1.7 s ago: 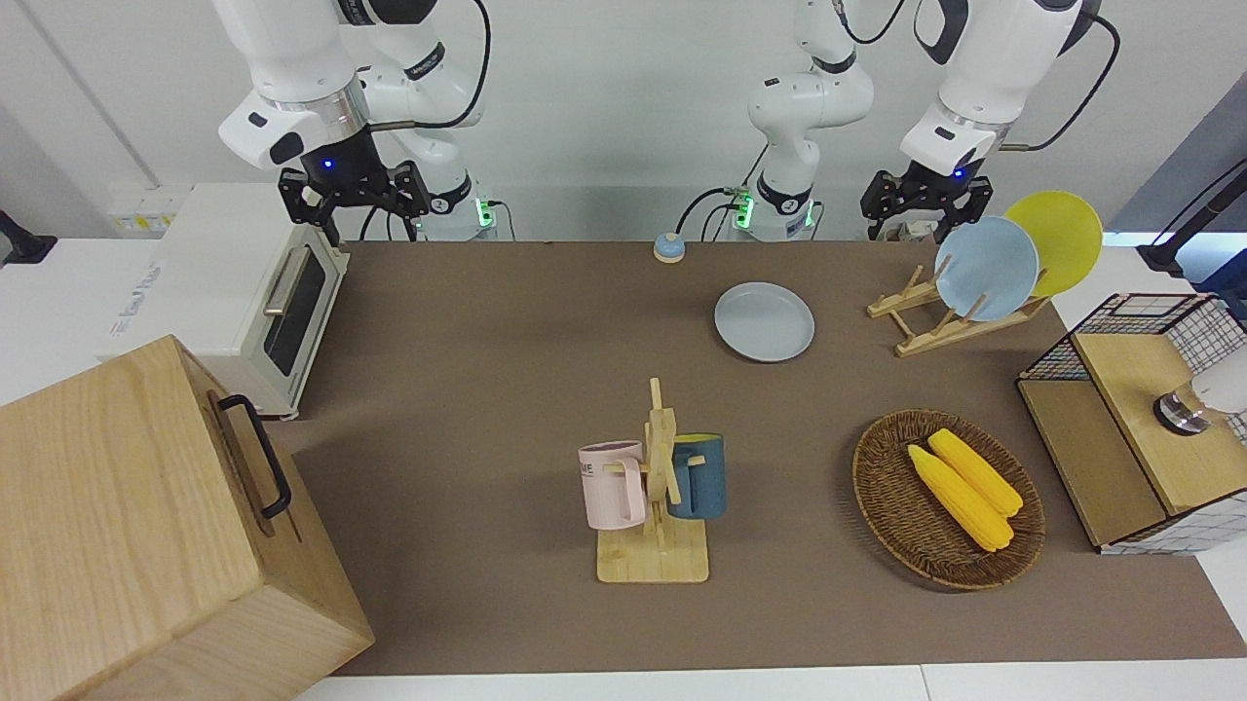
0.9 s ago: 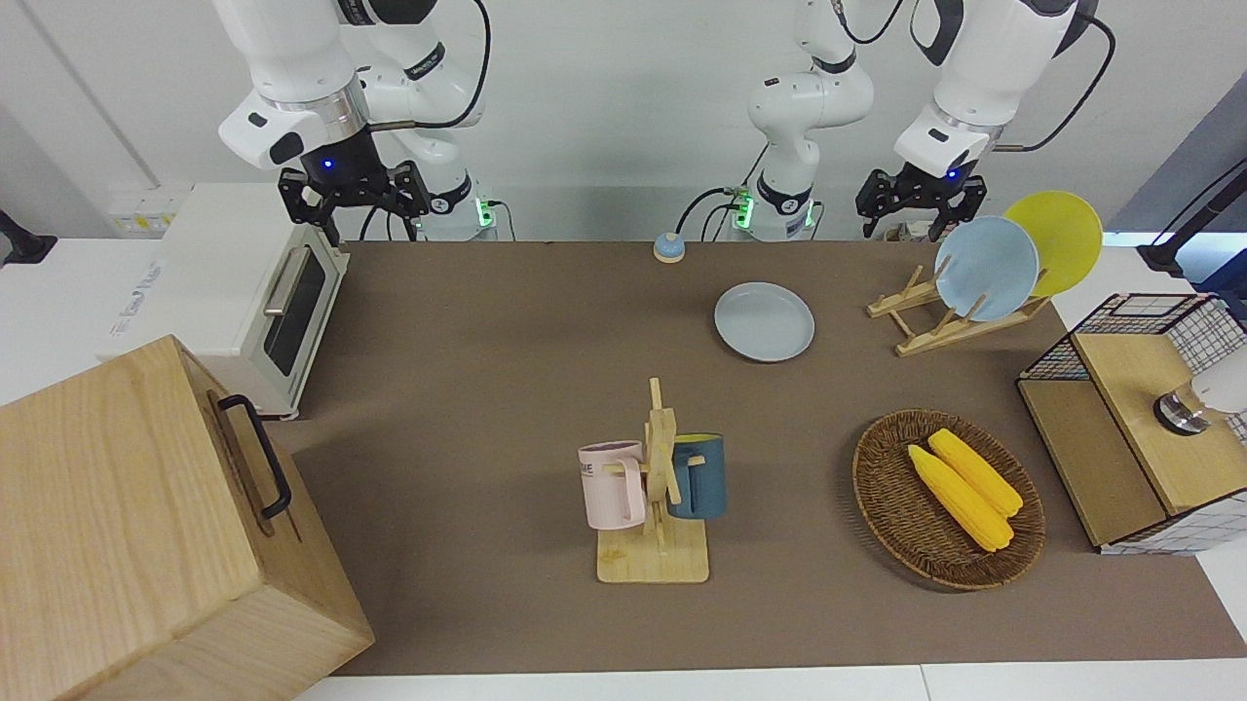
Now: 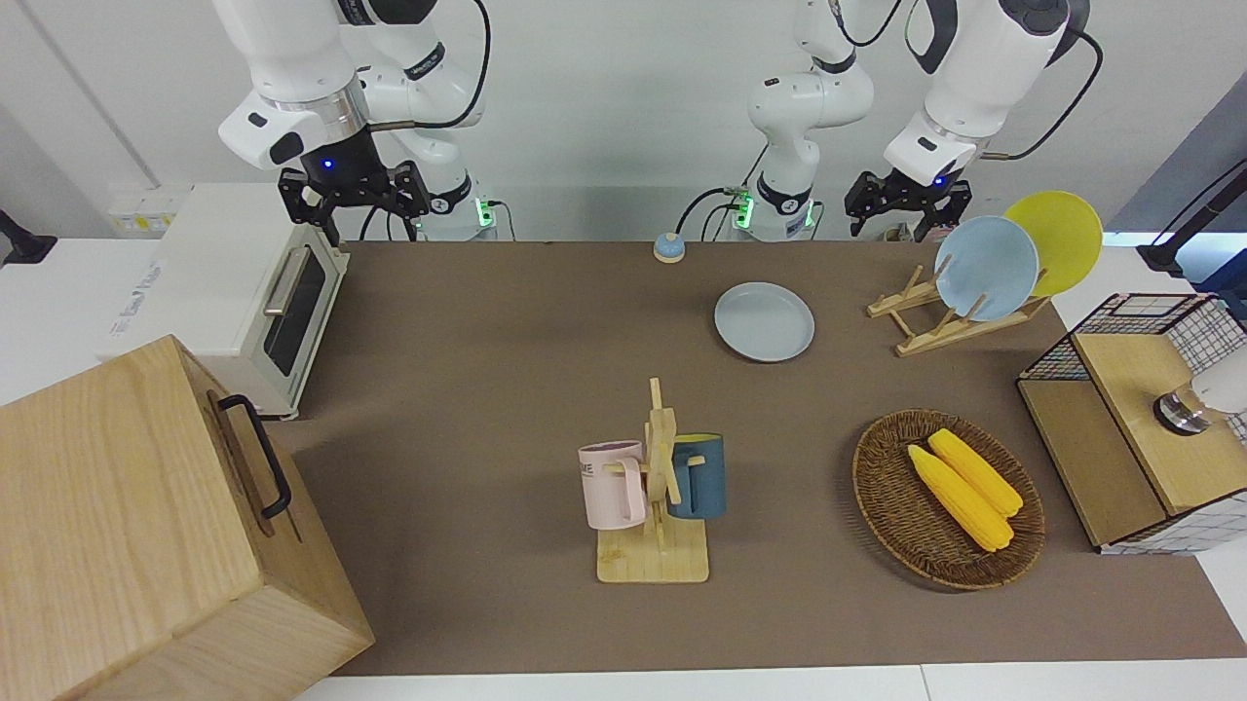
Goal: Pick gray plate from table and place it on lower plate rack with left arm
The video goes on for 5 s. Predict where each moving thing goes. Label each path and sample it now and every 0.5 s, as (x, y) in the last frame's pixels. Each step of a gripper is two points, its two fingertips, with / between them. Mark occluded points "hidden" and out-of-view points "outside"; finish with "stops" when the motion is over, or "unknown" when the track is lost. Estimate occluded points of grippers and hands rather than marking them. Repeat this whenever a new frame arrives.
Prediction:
robot's left gripper: (857, 232)/(915, 237) (837, 247)/(893, 253) (822, 268)/(875, 272) (805, 292)/(854, 297) (795, 305)/(842, 309) (791, 319)/(837, 324) (778, 331)/(823, 335) (790, 338)/(808, 340) (794, 338)/(799, 338) (797, 331)/(802, 331) (809, 313)/(810, 313)

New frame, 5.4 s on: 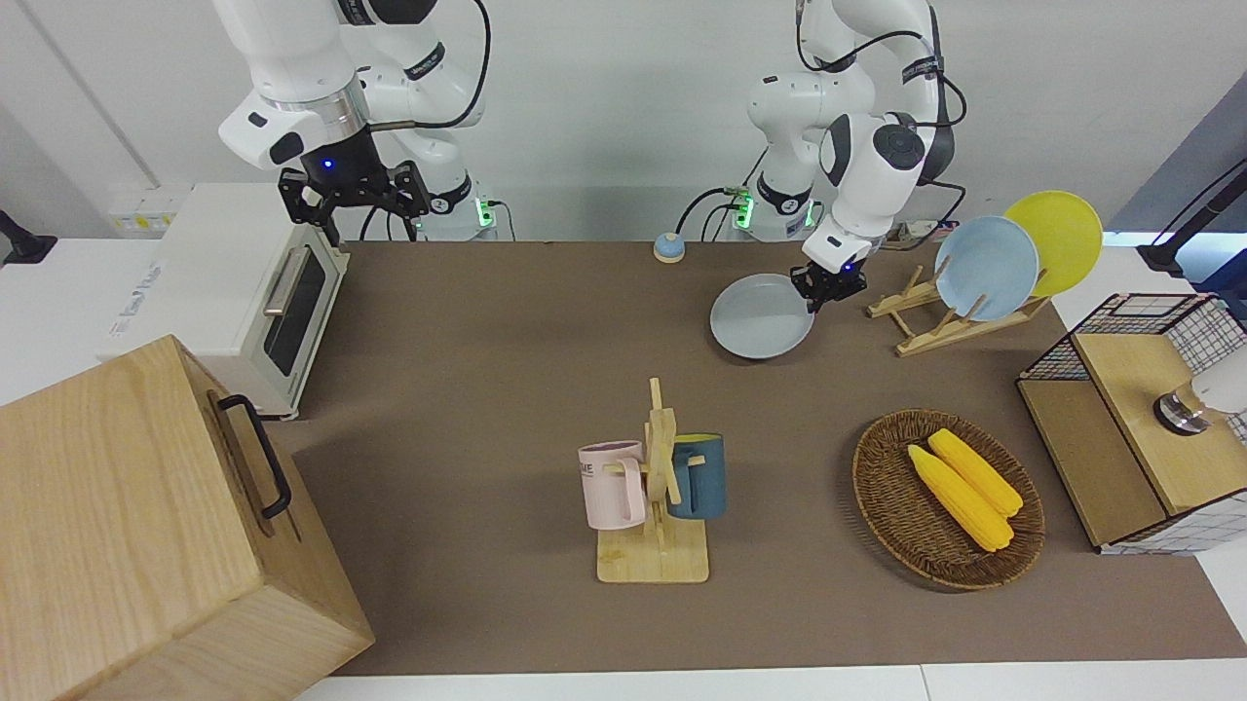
gray plate: (762, 315) (785, 287) (807, 259) (868, 242) (897, 244) (907, 253) (917, 262) (924, 271) (925, 281) (921, 293) (926, 294)
robot's left gripper: (812, 309)/(813, 309) (818, 300)/(819, 300) (857, 253)/(858, 253) (920, 220)/(921, 220) (969, 190)/(969, 190) (983, 182)/(983, 182) (954, 212)/(955, 212) (951, 225)/(951, 224) (946, 239)/(947, 238) (943, 252)/(944, 251) (934, 261)/(953, 243)

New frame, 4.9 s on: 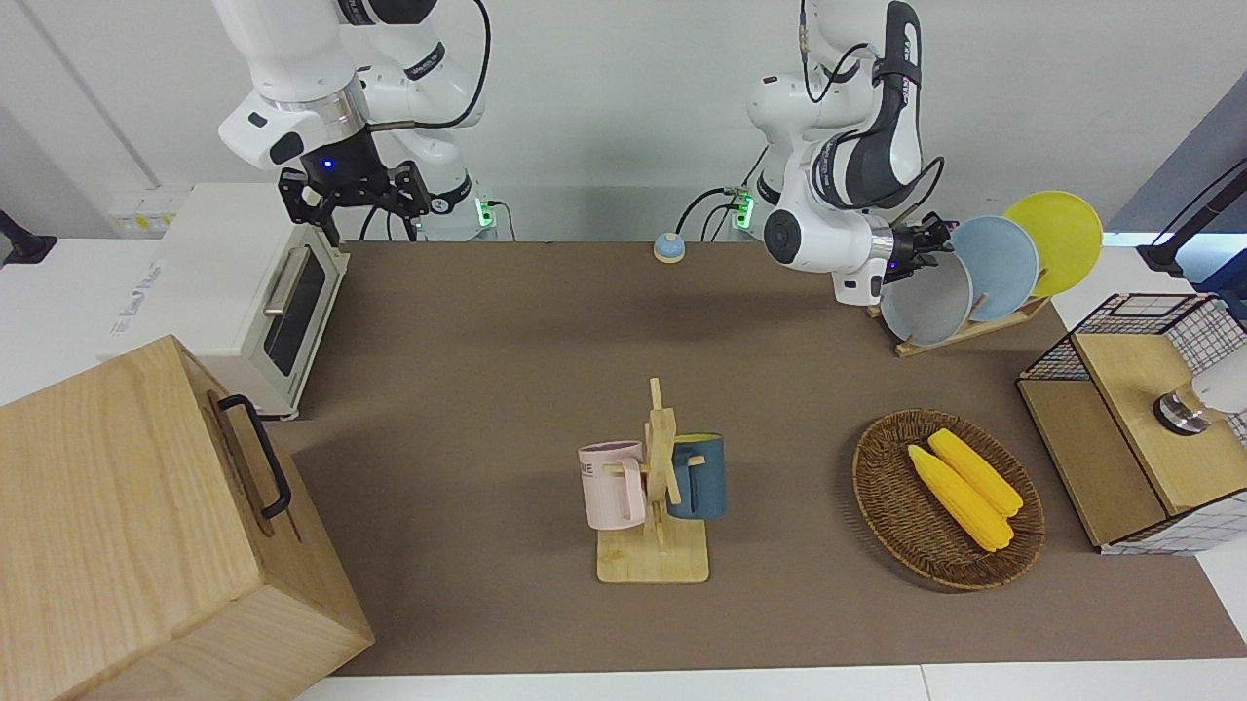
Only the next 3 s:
robot's left gripper: (939, 257)/(949, 247) (924, 271)/(964, 231) (908, 266)/(961, 227) (869, 251)/(931, 225) (846, 231)/(911, 224) (870, 230)/(935, 227) (852, 240)/(915, 234)

